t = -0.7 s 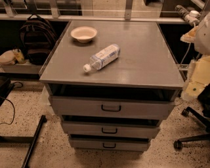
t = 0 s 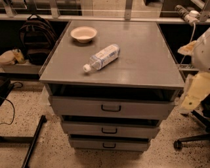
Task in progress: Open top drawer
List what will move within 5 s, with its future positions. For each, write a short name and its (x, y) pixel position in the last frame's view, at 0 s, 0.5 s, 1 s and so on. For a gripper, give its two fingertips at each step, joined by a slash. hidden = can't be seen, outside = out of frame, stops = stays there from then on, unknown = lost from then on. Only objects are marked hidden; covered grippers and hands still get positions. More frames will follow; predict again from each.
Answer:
white gripper with yellow fingers: (178, 51)/(182, 112) (172, 69)/(176, 128) (170, 75)/(174, 134) (168, 81)/(172, 140) (165, 89)/(168, 147) (161, 95)/(163, 152) (159, 97)/(160, 149) (157, 96)/(157, 144) (155, 94)/(155, 139) (153, 93)/(152, 137) (150, 95)/(149, 137)

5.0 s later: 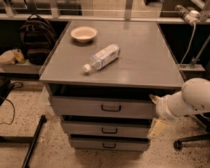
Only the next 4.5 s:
grey top drawer: (112, 103) (112, 103) (112, 103) (111, 105) (111, 108) (111, 110) (111, 111) (111, 113) (111, 116) (110, 120)
white gripper with yellow fingers: (150, 95)/(149, 137) (149, 96)/(147, 135) (149, 96)/(145, 132) (148, 100)/(145, 121) (147, 106)/(146, 118) (146, 110)/(147, 119) (147, 112)/(147, 121) (147, 116)/(147, 125) (149, 121)/(149, 135) (153, 121)/(162, 160)

